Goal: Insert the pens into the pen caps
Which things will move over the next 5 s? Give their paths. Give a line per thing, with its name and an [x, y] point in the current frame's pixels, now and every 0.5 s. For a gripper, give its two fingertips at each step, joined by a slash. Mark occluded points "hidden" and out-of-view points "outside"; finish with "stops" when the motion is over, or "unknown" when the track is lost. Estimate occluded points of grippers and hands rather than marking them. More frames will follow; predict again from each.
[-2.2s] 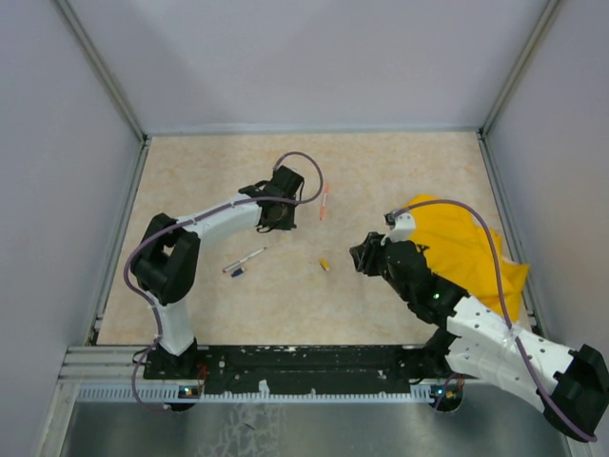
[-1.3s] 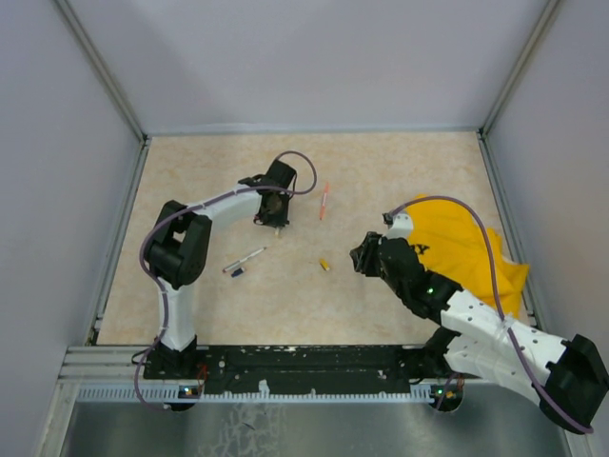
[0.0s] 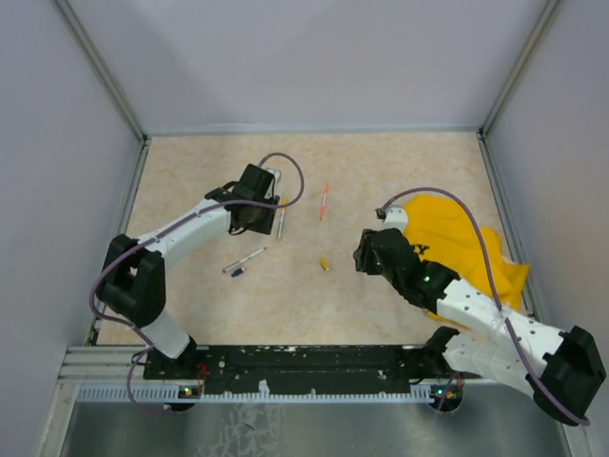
white pen with magenta end: [244, 260] [244, 260] [244, 260] [244, 261] [247, 259] [255, 240] [268, 221] [296, 211] [303, 211] [306, 209] [306, 203]
robot's left gripper: [259, 226]/[269, 229] [249, 246]/[260, 251] [249, 254]/[259, 258] [248, 255]/[253, 258] [248, 254]/[251, 255] [248, 243]/[250, 244] [273, 206]/[276, 207] [300, 202]/[301, 203] [308, 204]/[308, 205] [307, 202]/[310, 204] [311, 206]/[315, 208]
robot's right gripper: [356, 253]/[367, 253] [350, 257]/[362, 256] [349, 258]/[361, 257] [350, 258]/[361, 258] [349, 259]/[360, 258] [350, 254]/[362, 253] [335, 241]/[347, 240] [311, 233]/[320, 229] [301, 235]/[309, 231] [299, 233]/[300, 233] [296, 221]/[297, 220]

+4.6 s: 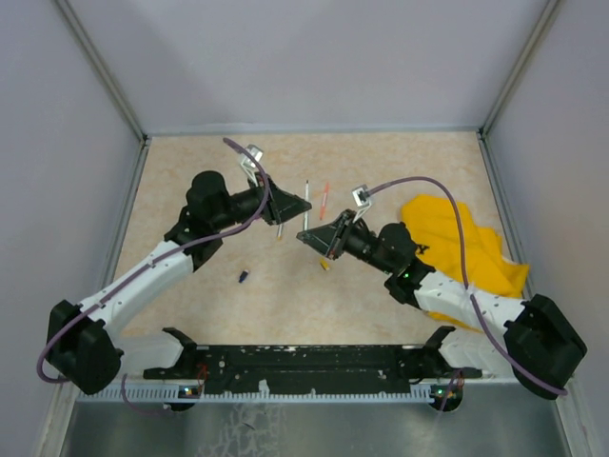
white pen with magenta end: [306, 208] [305, 202] [304, 198] [293, 199] [247, 190] [206, 187] [202, 189] stops
robot's left gripper: [308, 203]/[311, 205] [312, 206]/[315, 208] [313, 207]/[313, 207] [305, 209]/[305, 209] [252, 192]/[252, 192] [214, 192]/[214, 192] [209, 193]/[209, 193] stops
robot's right gripper: [299, 232]/[300, 232] [296, 220]/[297, 220] [295, 220]/[297, 219] [300, 227]/[306, 225] [295, 223]/[305, 224] [277, 212]/[289, 213] [257, 212]/[270, 212] [256, 209]/[269, 209] [256, 212]/[269, 211] [254, 217]/[266, 216] [258, 217]/[262, 217]

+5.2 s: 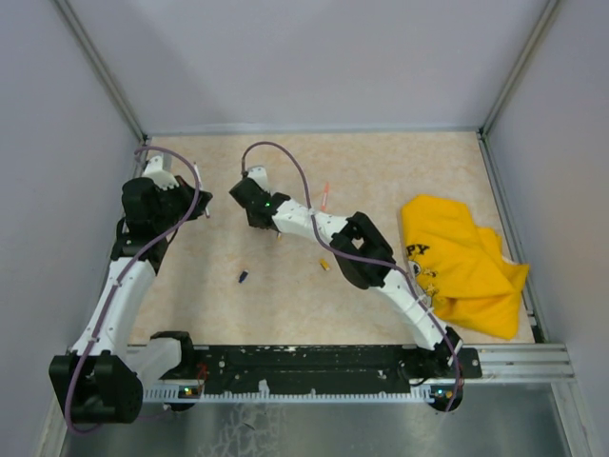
white pen with magenta end: [202, 189] [202, 189] [202, 189] [206, 191] [246, 204] [278, 217] [273, 213] [271, 210] [273, 210] [280, 209] [295, 208]
magenta pen cap: hidden hidden hidden hidden hidden [358, 263] [359, 274] [359, 280] [359, 280] hidden hidden
robot's left gripper: [209, 194]/[209, 194] [208, 194]/[208, 194] [208, 194]/[208, 194] [210, 195]/[210, 195] [240, 205]/[240, 205] [281, 222]/[281, 222] [277, 217]/[277, 217] [276, 216]/[276, 216] [276, 216]/[276, 216] [280, 215]/[280, 215] [309, 222]/[309, 222]
robot's right gripper: [257, 220]/[260, 219] [255, 223]/[260, 221] [257, 224]/[260, 223] [265, 225]/[267, 224] [345, 229]/[347, 229] [356, 258]/[358, 258] [358, 273]/[361, 273] [355, 276]/[361, 276] [355, 277]/[360, 276] [357, 265]/[359, 265] [359, 214]/[361, 214]

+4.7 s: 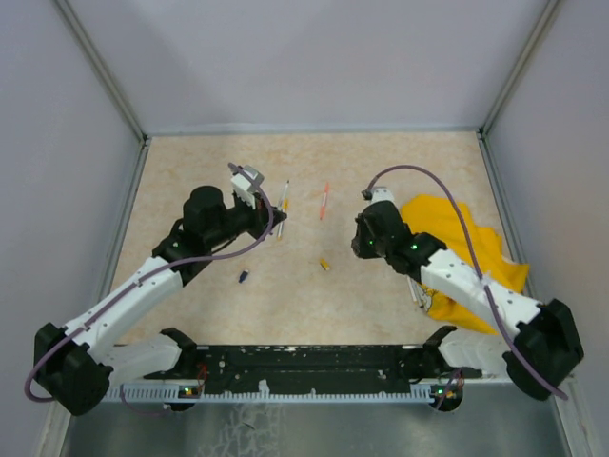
white pen with magenta end: [283, 208] [301, 208] [320, 208] [320, 209] [321, 209] stops
magenta pen cap: hidden hidden [357, 182] [348, 176] [340, 173] [338, 175] [336, 177] [334, 183] [332, 191] stops
robot's left gripper: [285, 214]/[285, 214] [319, 221]/[319, 221] [326, 215]/[326, 215] [327, 217]/[327, 217] stops
robot's right gripper: [355, 244]/[357, 244] [363, 202]/[364, 202] [358, 179]/[359, 179] [346, 173]/[347, 172] [341, 170]/[342, 169] [339, 171]/[340, 171] [336, 173]/[338, 173] [335, 178]/[336, 177] [333, 188]/[334, 187] [328, 199]/[331, 196] [339, 203]/[346, 198]

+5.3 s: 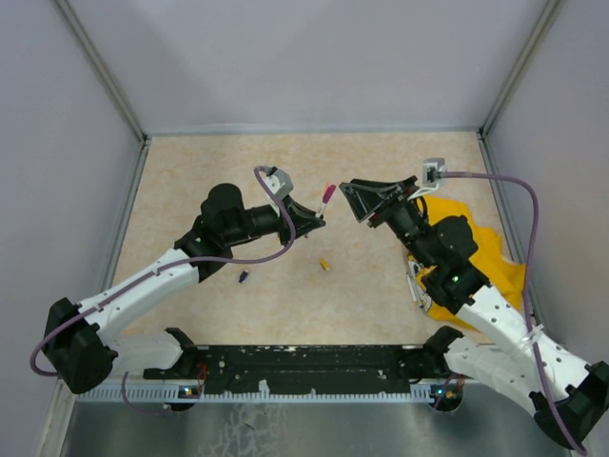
white pen with magenta end: [319, 213] [319, 213] [319, 214] [318, 217] [314, 230] [315, 235] [316, 235] [313, 222] [309, 207] [297, 203] [272, 202]
magenta pen cap: [328, 193] [328, 194] [328, 196] [328, 200] [322, 214] [324, 219] [327, 219] [323, 203] [318, 185] [306, 181] [276, 182]
robot's left gripper: [325, 221]/[325, 221] [325, 221]/[325, 221] [326, 222]/[326, 222] [325, 225]/[325, 225] [319, 236]/[319, 236] [320, 239]/[320, 239] [322, 240]/[322, 240] [326, 223]/[326, 223] [319, 212]/[319, 212] [302, 205]/[302, 205] [271, 207]/[271, 207]
robot's right gripper: [342, 183]/[351, 179] [324, 177]/[332, 175] [322, 181]/[325, 180] [322, 185]/[324, 184] [315, 201]/[317, 199] [316, 206]/[318, 205] [320, 205]/[322, 204] [320, 195]/[325, 191] [333, 214]/[341, 208] [344, 231]/[353, 228] [346, 242]/[355, 240]

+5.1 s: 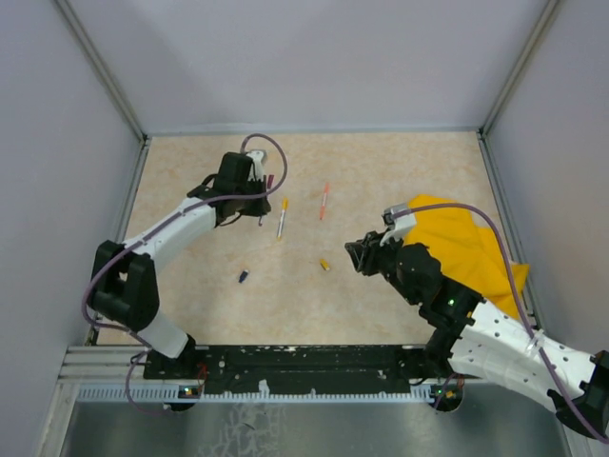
white pen with magenta end: [265, 201] [264, 212] [264, 218] stops
magenta pen cap: [269, 182] hidden hidden hidden [268, 205] stops
robot's left gripper: [269, 209]/[269, 209] [264, 221]/[264, 221] [264, 225]/[264, 225] [262, 224]/[266, 224] [263, 218]/[270, 218] [267, 196]/[275, 197] [264, 193]/[273, 195] [263, 191]/[272, 193] [260, 189]/[269, 190] stops
robot's right gripper: [347, 243]/[356, 241] [349, 246]/[358, 244] [349, 249]/[358, 247] [348, 250]/[357, 248] [350, 251]/[359, 249] [349, 248]/[359, 246] [350, 256]/[360, 254] [358, 254]/[369, 254] [340, 231]/[351, 231] [318, 208]/[329, 208] [318, 201]/[328, 201]

